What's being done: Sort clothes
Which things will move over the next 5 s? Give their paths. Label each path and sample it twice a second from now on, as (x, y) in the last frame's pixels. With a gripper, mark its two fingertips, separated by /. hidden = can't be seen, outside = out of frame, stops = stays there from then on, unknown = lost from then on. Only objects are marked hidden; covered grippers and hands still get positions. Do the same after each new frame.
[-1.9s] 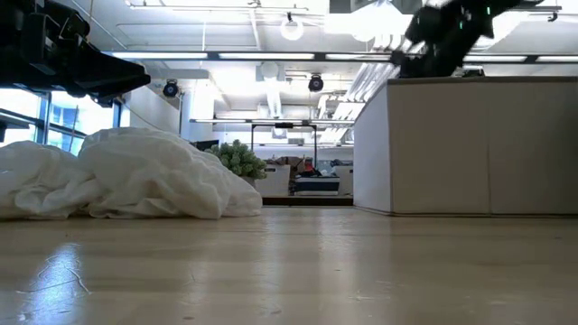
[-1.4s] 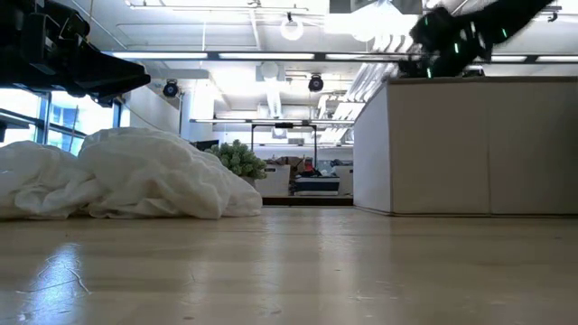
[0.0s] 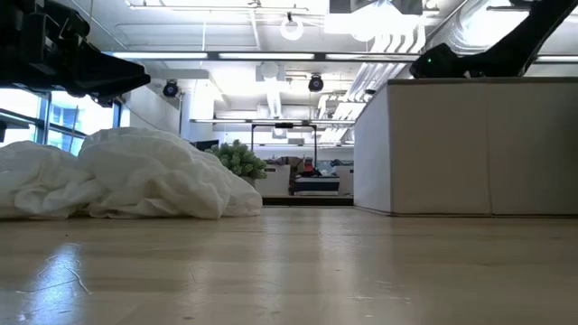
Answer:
large white plastic bag: (132, 178) (132, 178) (132, 178) (133, 178) (182, 142) (265, 81) (319, 59) (355, 65) (390, 71) (409, 102) (415, 121)
right gripper: (430, 162)/(443, 164) (387, 93)/(406, 97) (274, 16)/(273, 2) (199, 127)/(207, 120) outside outside outside outside (392, 7)/(397, 6) (418, 86)/(424, 86) (434, 117)/(443, 119)

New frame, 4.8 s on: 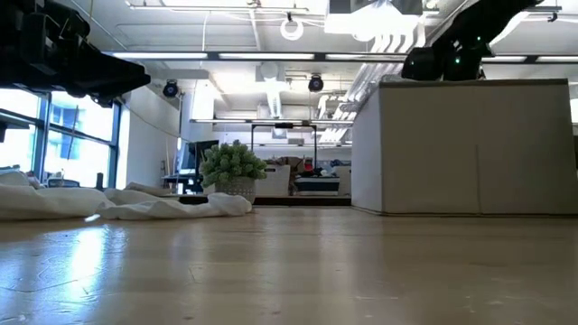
right gripper: (437, 144)/(444, 145) (429, 76)/(442, 79) (373, 70)/(397, 75) (438, 155)/(447, 157) (425, 118)/(443, 122) (446, 143)/(458, 146) (447, 154)/(459, 155) (442, 156)/(455, 158) (436, 148)/(452, 150) (403, 103)/(427, 107) (354, 88)/(377, 93)

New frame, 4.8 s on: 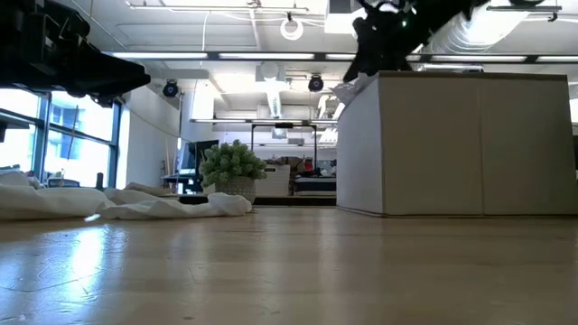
cardboard box: (458, 144) (461, 145) (464, 146) (467, 146) (467, 146) (468, 146) (471, 146) stops
large white plastic bag: (408, 126) (414, 129) (419, 132) (424, 135) (423, 132) hidden hidden hidden hidden hidden hidden
right gripper: (343, 82)/(368, 87) (370, 98)/(391, 102) (397, 113)/(413, 117) (424, 129)/(435, 132) (385, 103)/(405, 109) (400, 117)/(414, 120) (407, 120)/(423, 124) (425, 133)/(439, 135) (383, 134)/(398, 135) (302, 171)/(308, 169) (220, 208)/(218, 203)

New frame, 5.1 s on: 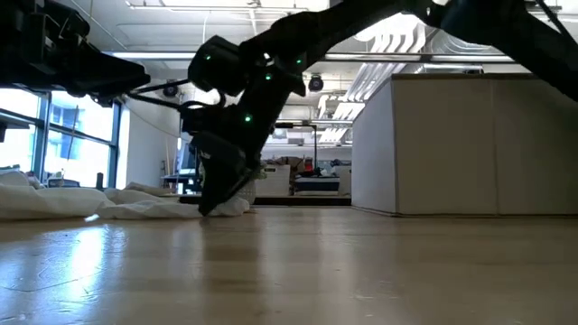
crumpled white sheet: (176, 209) (239, 151) (386, 23) hidden hidden hidden hidden hidden hidden hidden hidden
left gripper: (150, 79)/(144, 69) (150, 79)/(144, 69) (150, 79)/(144, 69) (150, 79)/(144, 69) (150, 79)/(144, 69) (150, 79)/(144, 69) (150, 79)/(144, 69) (149, 82)/(145, 70) (148, 87)/(147, 73) (147, 92)/(149, 77) (109, 180)/(94, 180)
right gripper: (204, 216)/(200, 209) (256, 122)/(252, 120) (387, 3)/(392, 1) (414, 57)/(423, 56) (441, 111)/(454, 112) (457, 133)/(472, 134) (471, 146)/(487, 147) (437, 101)/(452, 99) (378, 64)/(382, 55) (320, 27)/(312, 10) (305, 32)/(297, 14)

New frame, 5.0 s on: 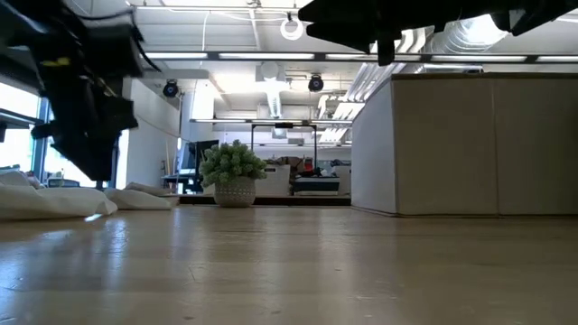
small white sheet: (134, 200) (137, 201) (182, 161) (291, 86) (359, 65) hidden hidden hidden hidden hidden hidden
left gripper: (109, 180)/(94, 180) (104, 201)/(94, 200) (155, 146)/(149, 145) (283, 52)/(279, 48) (358, 50)/(355, 43) (390, 84)/(385, 72) (386, 87)/(392, 76) (344, 58)/(351, 46) (268, 32)/(273, 20) (165, 37)/(171, 27) (53, 151)/(51, 147)
right gripper: (305, 32)/(297, 14) (303, 30)/(296, 13) (314, 21)/(309, 8) (338, 10)/(340, 1) (349, 12)/(356, 2) outside outside (401, 19)/(389, 10) (423, 59)/(424, 56) (436, 94)/(453, 99) (388, 36)/(392, 31)

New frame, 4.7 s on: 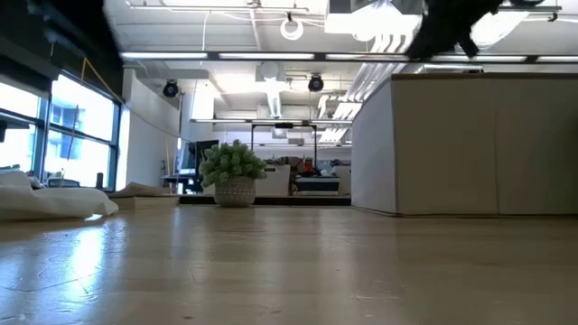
large white sheet: (43, 200) (44, 205) (84, 175) (123, 146) (203, 96) (332, 19) (431, 52) hidden hidden hidden hidden
left gripper: (116, 68)/(123, 62) (11, 206)/(3, 204) (89, 147)/(83, 142) (168, 88)/(163, 80) (201, 67)/(200, 59) (167, 98)/(177, 90) (168, 120)/(176, 114) (168, 125)/(175, 120) (168, 125)/(174, 120) (167, 121)/(176, 116) (165, 116)/(177, 112)
right gripper: (406, 55)/(421, 61) (377, 23)/(373, 11) (309, 45)/(310, 38) (241, 67)/(247, 65) (201, 80)/(210, 81) outside (456, 43)/(462, 38) (476, 110)/(484, 109) (449, 82)/(462, 85) (454, 108)/(468, 110) (468, 144)/(480, 146)

